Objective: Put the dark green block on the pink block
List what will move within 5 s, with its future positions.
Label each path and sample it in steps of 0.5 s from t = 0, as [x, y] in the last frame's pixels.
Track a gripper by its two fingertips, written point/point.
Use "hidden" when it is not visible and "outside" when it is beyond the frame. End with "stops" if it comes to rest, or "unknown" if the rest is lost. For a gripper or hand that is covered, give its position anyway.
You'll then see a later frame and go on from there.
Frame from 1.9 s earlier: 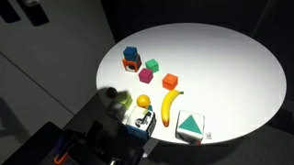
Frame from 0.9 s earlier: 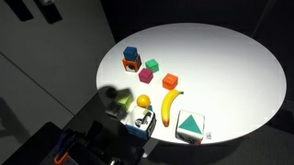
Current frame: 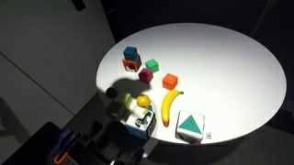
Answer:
gripper: [110, 13]/[84, 11] [126, 28]/[102, 25] [130, 34]/[107, 31] [130, 34]/[107, 31] [134, 29]/[111, 26] [145, 23]/[123, 20] [151, 21]/[132, 18] [154, 31]/[137, 28] [158, 38]/[143, 34] [158, 42]/[143, 38] [158, 42]/[143, 38]

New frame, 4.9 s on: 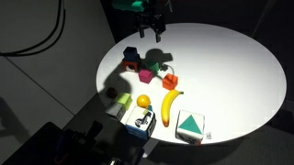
gripper: [158, 42]/[143, 38] [157, 49]/[143, 45] [155, 57]/[143, 52] [156, 59]/[145, 54] [158, 62]/[148, 56] [158, 62]/[148, 57] [158, 63]/[148, 58] [158, 65]/[148, 60] [159, 67]/[149, 62] [157, 67]/[151, 64] [159, 62]/[153, 60]

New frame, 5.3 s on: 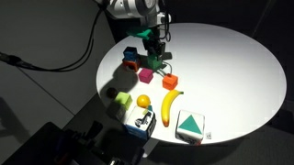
dark green block: [154, 62] [153, 59] [152, 56] [150, 56] [149, 60] [147, 64] [145, 66] [145, 67] stops
gripper: [159, 60]/[152, 58] [159, 55]/[152, 53] [159, 52]/[151, 51] [155, 55]/[147, 54] [154, 59]/[146, 59] [153, 62]/[144, 61] [151, 64]/[143, 63] stops

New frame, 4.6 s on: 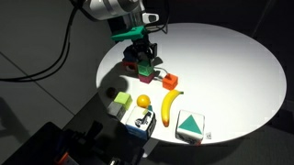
gripper: [151, 66]/[142, 66] [151, 66]/[142, 66] [151, 67]/[142, 66] [154, 65]/[139, 65] [154, 64]/[139, 63] [154, 56]/[139, 56] [150, 52]/[135, 52] [143, 55]/[126, 53] [134, 56]/[118, 53] [131, 52]/[114, 49] [129, 48]/[112, 46]

